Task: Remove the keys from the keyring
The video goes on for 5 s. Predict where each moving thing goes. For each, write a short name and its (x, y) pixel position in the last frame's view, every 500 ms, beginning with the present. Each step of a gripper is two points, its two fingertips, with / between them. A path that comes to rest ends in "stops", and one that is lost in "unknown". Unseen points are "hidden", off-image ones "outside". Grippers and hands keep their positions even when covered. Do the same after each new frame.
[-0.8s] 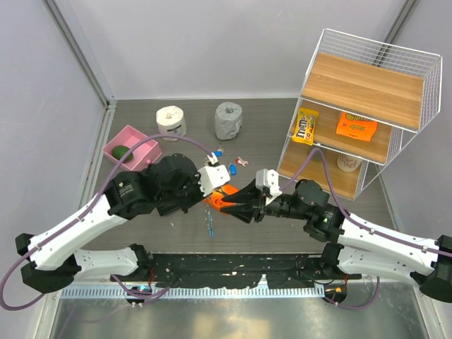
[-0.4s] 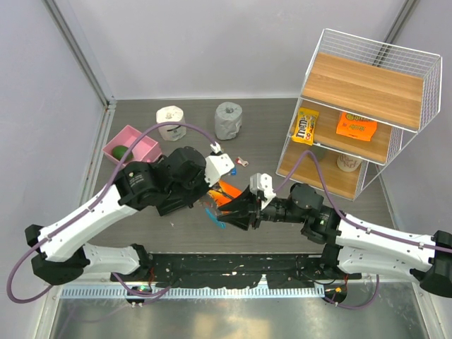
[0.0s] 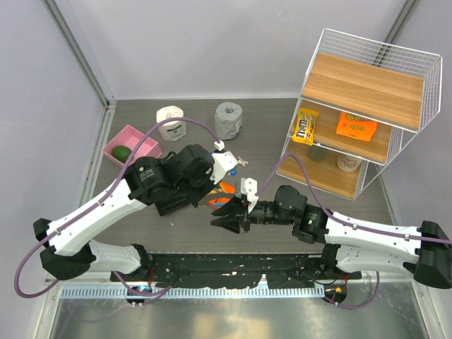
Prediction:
large metal keyring with blue handle: (210, 203) (205, 209) (206, 213) (207, 212) (219, 211) (217, 208) (218, 213) (215, 214) (209, 215) (208, 210) (217, 207)
robot's left gripper: (205, 192)/(205, 193) (207, 196)/(207, 196) (207, 199)/(208, 199) (208, 200)/(208, 201) (210, 204)/(211, 205) (211, 201)/(212, 202) (210, 203)/(210, 203) (209, 203)/(209, 204) (209, 204)/(209, 204) (208, 203)/(208, 203) (213, 200)/(213, 200)
robot's right gripper: (212, 222)/(213, 214) (212, 205)/(214, 198) (210, 202)/(212, 196) (211, 203)/(211, 202) (219, 209)/(219, 209) (220, 220)/(221, 210) (215, 216)/(216, 208) (212, 212)/(214, 203) (210, 206)/(211, 202) (213, 204)/(213, 203) (216, 208)/(216, 207)

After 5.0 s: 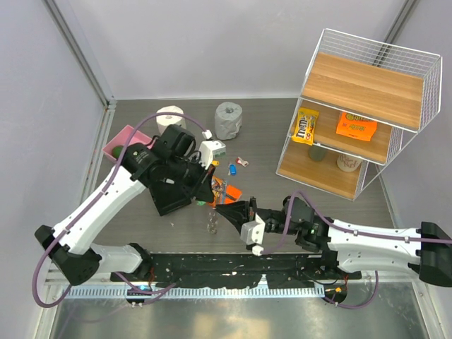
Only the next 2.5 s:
large metal keyring with blue handle: (217, 207) (223, 203) (248, 205) (253, 201) (258, 196) (262, 192)
key with green tag: (201, 203) (194, 201) hidden hidden hidden (164, 183)
robot's left gripper: (213, 200)/(213, 200) (206, 197)/(206, 197) (172, 174)/(173, 174) (154, 162)/(177, 159) (152, 166)/(176, 162) (144, 169)/(170, 165)
robot's right gripper: (216, 208)/(216, 207) (225, 198)/(225, 198) (249, 192)/(249, 191) (270, 176)/(270, 176) (277, 176)/(277, 176) (266, 164)/(290, 157)

